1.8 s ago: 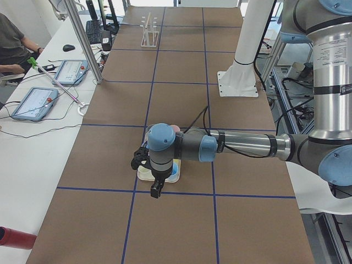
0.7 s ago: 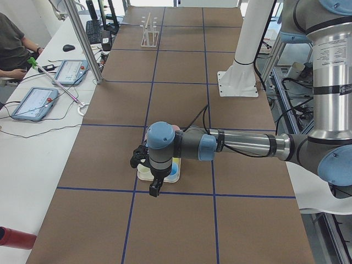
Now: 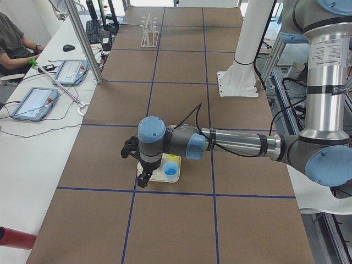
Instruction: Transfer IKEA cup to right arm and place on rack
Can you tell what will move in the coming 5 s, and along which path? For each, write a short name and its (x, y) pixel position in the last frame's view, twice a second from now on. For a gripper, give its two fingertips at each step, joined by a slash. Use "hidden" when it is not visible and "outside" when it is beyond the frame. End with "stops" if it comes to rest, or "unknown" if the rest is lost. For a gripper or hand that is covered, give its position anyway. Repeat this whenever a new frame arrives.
cream plastic cup: (145, 168) (145, 168) (145, 168) (145, 168) (145, 168) (145, 168) (145, 168) (143, 169) (132, 170) (118, 167) (100, 140)
robot's left gripper: (145, 184)/(156, 167) (133, 163)/(146, 147) (129, 165)/(141, 149) (134, 171)/(143, 155) (139, 176)/(145, 159) (138, 180)/(144, 164) (139, 179)/(144, 165) (143, 176)/(146, 168) (142, 174)/(143, 174) (117, 174)/(117, 174) (95, 143)/(96, 143)
robot's right gripper: (178, 5)/(178, 1) (175, 4)/(174, 1) (166, 5)/(165, 2) (162, 6)/(161, 3) (161, 6)/(161, 3) (161, 6)/(161, 3) (161, 6)/(161, 3) (161, 6)/(161, 3) (161, 6)/(160, 3) (159, 7)/(158, 4) (155, 9)/(156, 6)

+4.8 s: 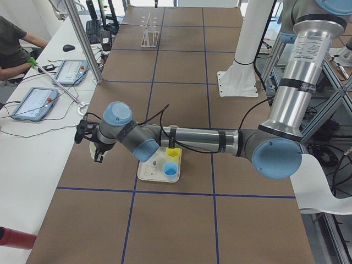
cream plastic cup: (97, 150) (107, 117) (116, 85) (126, 64) (133, 54) (137, 48) (141, 43) (144, 41) (147, 39) (150, 38) (152, 38)
robot's left gripper: (97, 155)/(98, 155) (101, 120)/(101, 119) (117, 93)/(117, 93) (132, 69)/(131, 68) (138, 55)/(137, 55) (141, 47)/(141, 47) (146, 46)/(146, 46) (152, 42)/(152, 42) (156, 42)/(155, 42) stops
robot's right gripper: (157, 9)/(157, 6) (150, 11)/(151, 8) (145, 19)/(149, 20) (144, 22)/(150, 26) (146, 23)/(151, 30) (151, 29)/(156, 38) stops

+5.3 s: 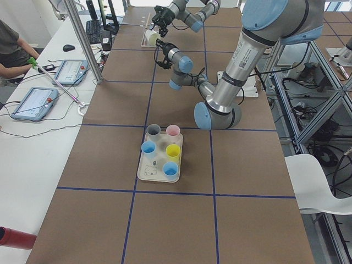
cream plastic cup: (152, 37) (153, 37) (155, 37) (155, 36) (154, 35) (149, 28) (143, 22) (141, 13) (140, 7) (139, 8) (139, 10)
robot's left gripper: (158, 40)/(158, 40) (158, 39)/(158, 39) (160, 39)/(160, 39) (161, 39)/(159, 39) (165, 42)/(156, 38) (165, 43)/(156, 37) (161, 47)/(155, 36) (158, 53)/(155, 40) stops
robot's right gripper: (151, 31)/(156, 41) (150, 32)/(156, 41) (150, 33)/(156, 42) (150, 35)/(154, 42) (148, 32)/(152, 39) (142, 25)/(146, 31) (138, 20)/(141, 22) (139, 9)/(141, 6) (136, 7)/(138, 3) (134, 11)/(135, 6) (135, 12)/(136, 7)

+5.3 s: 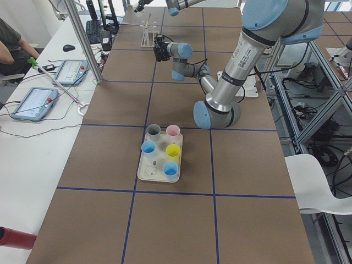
cream plastic cup: (139, 10) (141, 13) (143, 15) (143, 18) (144, 20) stops
robot's left gripper: (159, 55)/(155, 41) (159, 55)/(156, 42) (160, 56)/(156, 42) (160, 56)/(156, 42) (160, 55)/(156, 42) (162, 51)/(159, 37) (159, 69)/(159, 55) (147, 98)/(152, 84) (131, 127)/(140, 114) (126, 150)/(137, 138) (129, 157)/(139, 144)
robot's right gripper: (136, 12)/(137, 7) (138, 15)/(139, 10) (139, 16)/(140, 11) (141, 16)/(141, 10) (140, 15)/(141, 8) (140, 7)/(142, 4) (143, 3)/(146, 5) (146, 7)/(150, 12) (149, 17)/(152, 22) (150, 21)/(153, 26) (150, 22)/(153, 27)

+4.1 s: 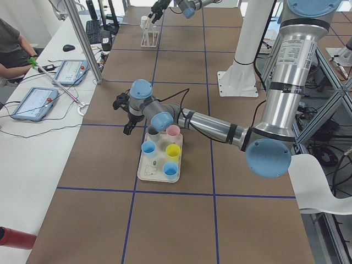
robot's left gripper: (129, 133)/(139, 120) (126, 153)/(136, 141) (131, 157)/(141, 144) (133, 158)/(143, 145) (135, 160)/(144, 147) (137, 161)/(146, 149) (139, 159)/(147, 150) (141, 155)/(145, 150) (141, 157)/(146, 151) (143, 155)/(145, 152) (144, 155)/(145, 153)

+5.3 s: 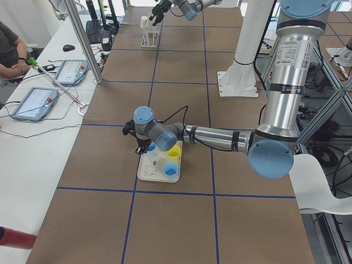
light blue plastic cup: (149, 150) (135, 131) (121, 113) (114, 93) (122, 69) (129, 57) (137, 45) (144, 36) (149, 34) (152, 34) (156, 34)
robot's left gripper: (145, 152)/(145, 152) (137, 151)/(138, 151) (117, 124)/(117, 124) (114, 98)/(114, 97) (125, 78)/(124, 77) (136, 56)/(135, 56) (145, 44)/(144, 44) (150, 41)/(150, 40) (154, 38)/(154, 38) (158, 37)/(157, 37) (161, 38)/(160, 37)
robot's right gripper: (150, 22)/(154, 27) (150, 22)/(154, 27) (151, 22)/(154, 27) (151, 21)/(154, 27) (151, 19)/(154, 26) (150, 16)/(154, 24) (151, 18)/(155, 28) (154, 23)/(158, 34) (155, 26)/(159, 37) stops

